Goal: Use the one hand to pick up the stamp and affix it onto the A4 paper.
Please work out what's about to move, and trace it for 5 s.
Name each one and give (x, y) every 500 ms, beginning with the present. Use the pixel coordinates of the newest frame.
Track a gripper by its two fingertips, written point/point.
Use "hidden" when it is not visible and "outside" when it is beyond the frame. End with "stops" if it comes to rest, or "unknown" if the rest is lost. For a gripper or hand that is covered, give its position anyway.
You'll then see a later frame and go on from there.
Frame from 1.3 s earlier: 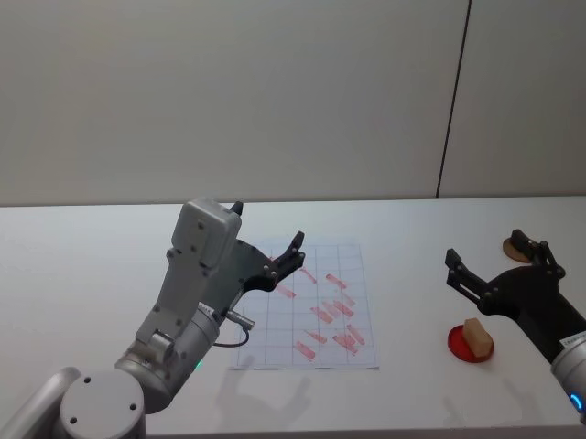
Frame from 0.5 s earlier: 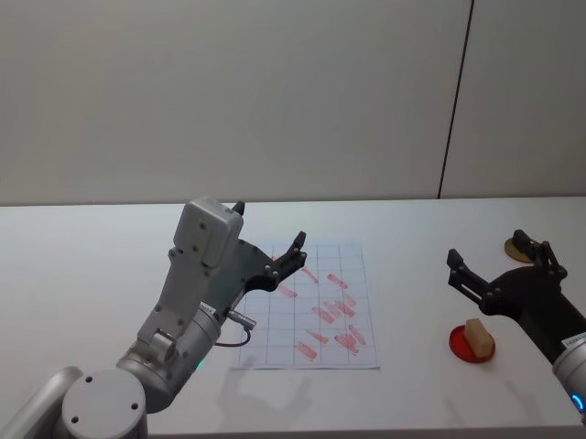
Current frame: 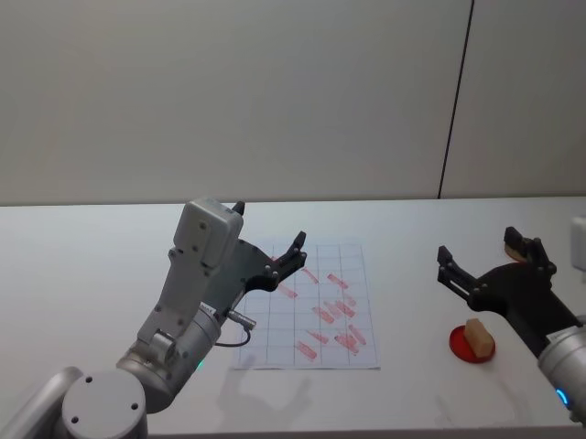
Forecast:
robot's right gripper: (439, 255)/(501, 236) (437, 264)/(498, 248) (458, 275)/(517, 262) (471, 294)/(528, 284) (468, 311)/(523, 301) (463, 326)/(516, 315) (467, 332)/(500, 324) (475, 333)/(488, 330) (472, 332)/(485, 329) (474, 337)/(486, 334) (470, 340)/(483, 336)

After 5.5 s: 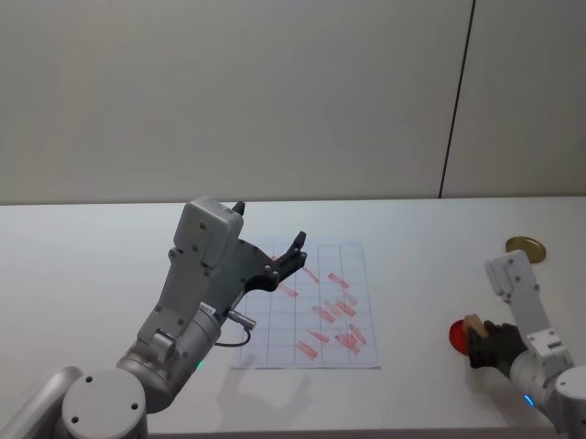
wooden stamp: (477, 334) (456, 286) (426, 256) (392, 257) (377, 268) (367, 284) (361, 296) (357, 305) (355, 306) (354, 301) (354, 268)
robot's right gripper: (469, 332)/(481, 327) (461, 279)/(474, 274) (415, 253)/(427, 248) (384, 256)/(396, 250) (368, 267)/(379, 261) (355, 288)/(366, 282) (351, 301)/(361, 295) (348, 306)/(359, 300) (348, 316)/(358, 310) (348, 313)/(358, 307) (342, 273)/(353, 269)

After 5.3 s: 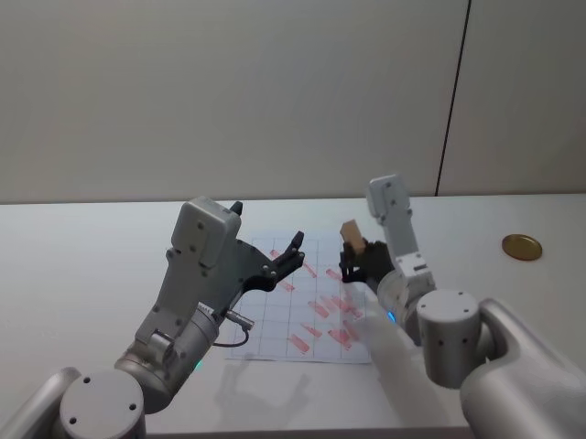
wooden stamp: (353, 240) (389, 230) (437, 256) (476, 283) (480, 305) (482, 322) (475, 317) (472, 327) stops
robot's right gripper: (346, 246)/(357, 242) (379, 237)/(391, 235) (432, 258)/(445, 256) (469, 297)/(483, 296) (474, 327)/(488, 326) (469, 329)/(482, 329) (463, 324)/(476, 324) (451, 324)/(482, 323) (439, 305)/(493, 303) (442, 262)/(498, 259) (448, 232)/(507, 224)

